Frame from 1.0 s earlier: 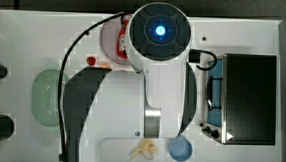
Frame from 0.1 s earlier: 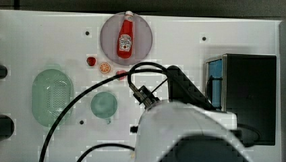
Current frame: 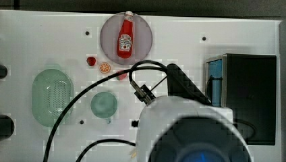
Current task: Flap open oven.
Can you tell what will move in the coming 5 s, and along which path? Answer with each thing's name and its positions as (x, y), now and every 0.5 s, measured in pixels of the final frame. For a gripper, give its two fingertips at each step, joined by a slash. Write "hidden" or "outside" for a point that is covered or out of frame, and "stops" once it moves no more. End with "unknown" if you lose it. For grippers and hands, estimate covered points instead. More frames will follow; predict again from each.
blue oven door with black handle: (214, 93) (214, 93) (214, 93) (214, 93) (214, 93) (214, 93) (214, 93) (214, 93) (209, 93) (203, 93) (191, 92)
gripper: (167, 120)/(152, 101) (163, 116)/(157, 109) (185, 109)/(177, 103) (216, 97)/(207, 94) (223, 97)/(215, 95) (223, 98)/(215, 96) (221, 94)/(214, 93) (222, 95)/(214, 95) (213, 93)/(206, 93) (198, 90)/(191, 91) (176, 96)/(171, 97)

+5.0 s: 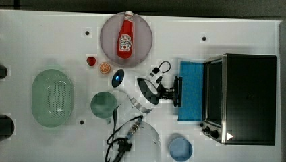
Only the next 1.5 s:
gripper: (175, 97)/(170, 98) (172, 96)/(167, 96) (157, 86)/(152, 83) (149, 68)/(144, 62)

